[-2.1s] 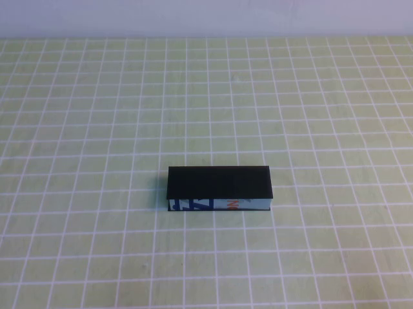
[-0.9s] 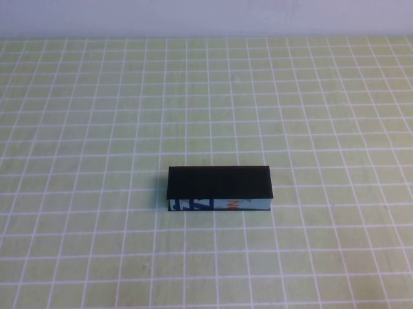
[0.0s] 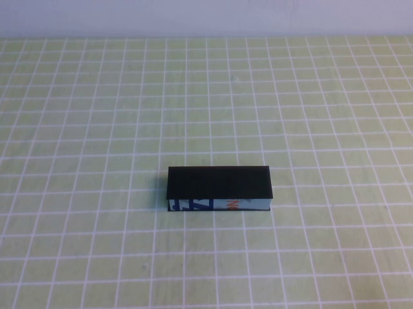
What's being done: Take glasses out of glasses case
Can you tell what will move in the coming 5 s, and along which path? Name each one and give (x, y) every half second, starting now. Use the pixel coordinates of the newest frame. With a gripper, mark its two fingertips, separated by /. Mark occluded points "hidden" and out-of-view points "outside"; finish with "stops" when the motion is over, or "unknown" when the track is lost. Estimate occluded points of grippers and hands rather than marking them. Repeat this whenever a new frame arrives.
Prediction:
robot's left gripper: outside (40, 248)/(40, 248) (96, 157)/(96, 157) (173, 137)/(173, 137) (184, 165)/(184, 165) stops
robot's right gripper: outside outside outside outside outside outside (402, 235)/(402, 235) (263, 199)/(263, 199) (221, 215)/(226, 196) (217, 209)/(220, 190) (216, 204)/(217, 188)

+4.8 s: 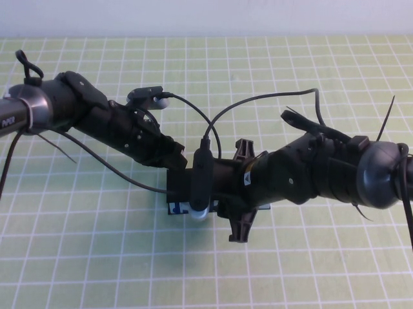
black glasses case with printed sides: (219, 189) (217, 188) (215, 187) (214, 189) (214, 189) (215, 189) (216, 190) (218, 181) (219, 178) (219, 180) (220, 176)
robot's left gripper: (184, 167)/(184, 167) (184, 167)/(185, 167) (178, 153)/(178, 153) (173, 148)/(173, 148) (182, 190)/(182, 190) (179, 184)/(179, 184) (181, 185)/(182, 186) (182, 188)/(182, 188) (183, 188)/(183, 188) (183, 187)/(183, 187) (177, 142)/(177, 142)
robot's right gripper: (217, 208)/(219, 190) (216, 199)/(216, 191) (212, 181)/(212, 179) (210, 175)/(210, 174) (210, 174)/(210, 174) (209, 174)/(209, 173) (190, 187)/(191, 186) (222, 173)/(222, 173) (234, 153)/(234, 153) (234, 160)/(234, 160) (230, 154)/(230, 153)

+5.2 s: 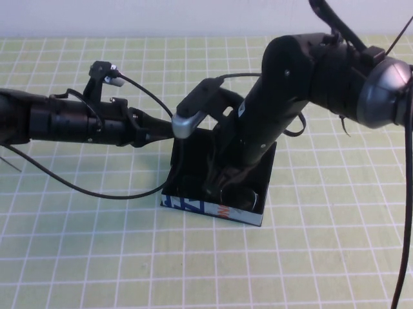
black-framed glasses: (217, 194) (217, 194) (217, 194) (217, 192) (219, 186) (226, 174) (240, 156) (339, 172) (321, 198) (316, 209) (316, 209)
robot's left gripper: (176, 131)/(176, 131) (180, 147)/(180, 147) (180, 147)/(180, 147) (179, 147)/(179, 147) (179, 149)/(179, 149) (179, 150)/(179, 150) (175, 116)/(175, 116) (169, 102)/(169, 102) (165, 112)/(165, 112) (163, 119)/(163, 119) (159, 101)/(159, 101)
robot's right gripper: (214, 180)/(214, 180) (212, 191)/(218, 173) (209, 192)/(214, 174) (213, 199)/(218, 182) (215, 201)/(219, 186) (217, 189)/(218, 185) (232, 157)/(234, 153) (330, 169)/(335, 168) (313, 195)/(318, 195) (303, 201)/(323, 201) (352, 208)/(364, 208)

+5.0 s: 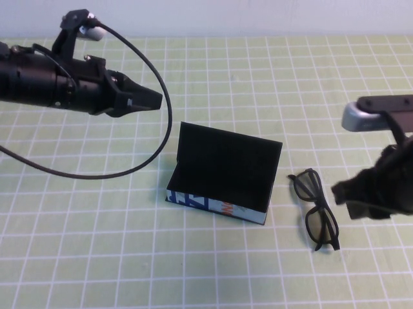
robot's left gripper: (159, 101)/(159, 101) (101, 125)/(101, 125) (41, 230)/(41, 230) (5, 261)/(5, 261) (5, 261)/(5, 261) (5, 261)/(5, 261) (5, 261)/(5, 261) (5, 261)/(5, 261) (5, 261)/(5, 261) (5, 261)/(5, 261) outside
robot's right gripper: (352, 208)/(364, 208) outside outside outside outside outside outside outside stops

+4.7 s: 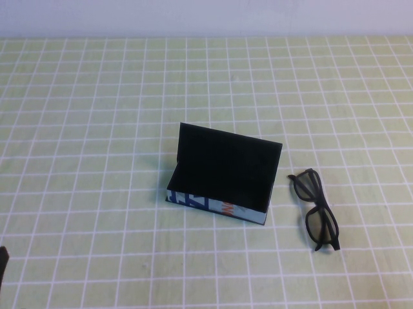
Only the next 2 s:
robot's left gripper: (2, 256)/(2, 256) outside outside outside unknown

